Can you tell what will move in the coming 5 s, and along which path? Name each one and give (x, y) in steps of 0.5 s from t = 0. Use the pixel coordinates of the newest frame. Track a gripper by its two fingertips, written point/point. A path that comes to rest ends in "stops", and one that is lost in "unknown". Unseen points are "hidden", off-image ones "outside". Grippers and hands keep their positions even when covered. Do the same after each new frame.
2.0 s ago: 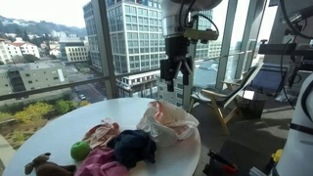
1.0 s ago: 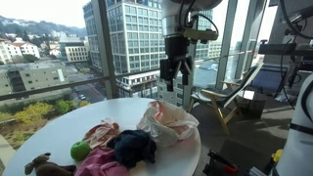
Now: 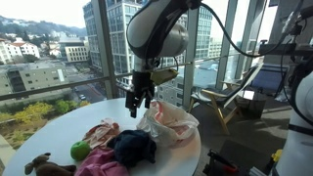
dark blue garment: (133, 148) (133, 148) (133, 148) (133, 149) (133, 148) (132, 145) (132, 122) (140, 84) (158, 48) (186, 57) (176, 84)
gripper: (146, 108)/(134, 117) (134, 125)/(121, 136) (137, 135)/(126, 147) (141, 139)/(132, 151) (137, 143)/(133, 147) (127, 133)/(125, 134) (129, 92)/(127, 92) (143, 53)/(141, 53) (165, 8)/(162, 8) (185, 16)/(182, 15) (180, 44)/(178, 44)

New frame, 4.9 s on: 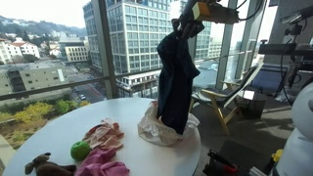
dark blue garment: (176, 83) (176, 90) (171, 106) (174, 119) (172, 122) (170, 123) (163, 121) (158, 120) stops
white and red plastic bag: (168, 124) (168, 124) (168, 124) (168, 124) (168, 124) (167, 124) (160, 123) (153, 124) stops
gripper: (180, 44)/(177, 44) (175, 58)/(173, 58) (168, 85)/(166, 86) (176, 110)/(175, 110) (167, 115)/(166, 116) (162, 124)/(161, 125) (153, 123)/(151, 124) (149, 122)/(142, 126) (157, 103)/(144, 110) (142, 98)/(127, 107) (110, 130)/(89, 146)

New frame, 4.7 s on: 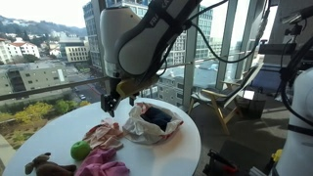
bright pink cloth: (101, 166) (101, 166) (101, 166) (102, 159) (103, 144) (104, 130) (123, 99) (156, 77) (160, 93) (156, 107) (156, 114)
gripper: (130, 105)/(112, 115) (104, 142)/(84, 161) (104, 159)/outside outside outside (97, 134)/(96, 135) (123, 82)/(122, 82) (160, 60)/(158, 60) (160, 81)/(158, 81) (153, 100)/(152, 100) (155, 107)/(154, 107)

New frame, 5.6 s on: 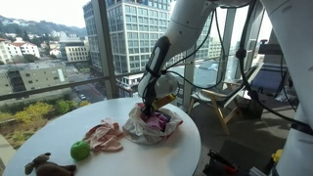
pale peach cloth: (103, 134) (103, 134) (103, 134) (103, 134) (103, 134) (103, 134) (103, 134) (103, 134) (103, 135) (104, 137) (106, 121)
gripper: (150, 118)/(149, 119) (153, 118)/(149, 120) (159, 98)/(149, 103) (144, 90)/(131, 97) (117, 89)/(102, 98) (118, 100)/(106, 108) (118, 109)/(108, 118) (119, 115)/(108, 124) (116, 122)/(106, 132) (114, 128)/(107, 136) (109, 125)/(106, 128)

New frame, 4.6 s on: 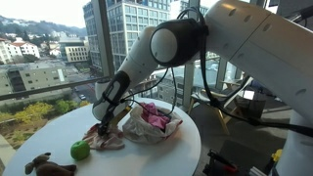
bright pink cloth: (154, 116) (154, 116) (154, 116) (154, 117) (154, 117) (153, 119) (151, 121) stops
pale peach cloth: (104, 137) (106, 117) (109, 98) (127, 91) (156, 92) (158, 112) (151, 120) (147, 121) (146, 118) stops
gripper: (113, 129)/(107, 135) (108, 121)/(105, 123) (110, 90)/(107, 91) (133, 73)/(130, 74) (161, 82)/(158, 84) (165, 105)/(162, 107) (150, 119)/(147, 121) (145, 127)/(142, 130) (149, 115)/(140, 123) (132, 102)/(121, 113) (105, 110)/(90, 121)

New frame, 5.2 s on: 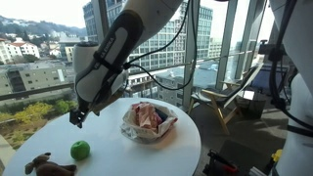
pale peach cloth: (146, 116) (146, 116) (146, 116) (146, 116) (146, 116) (146, 116) (146, 116) (146, 116) (146, 118) (143, 118) (140, 119)
green apple: (80, 150) (80, 150) (80, 150) (80, 150) (79, 148) (81, 138) (102, 115) (133, 108) (156, 111) hidden hidden
gripper: (96, 115)/(80, 127) (88, 129)/(72, 140) (93, 133)/(78, 145) (95, 141)/(81, 153) (88, 143)/(75, 154) (86, 139)/(74, 149) (109, 112)/(97, 120) (142, 105)/(130, 112) (163, 110)/(152, 117) (158, 113)/(148, 120) (156, 118)/(146, 125)

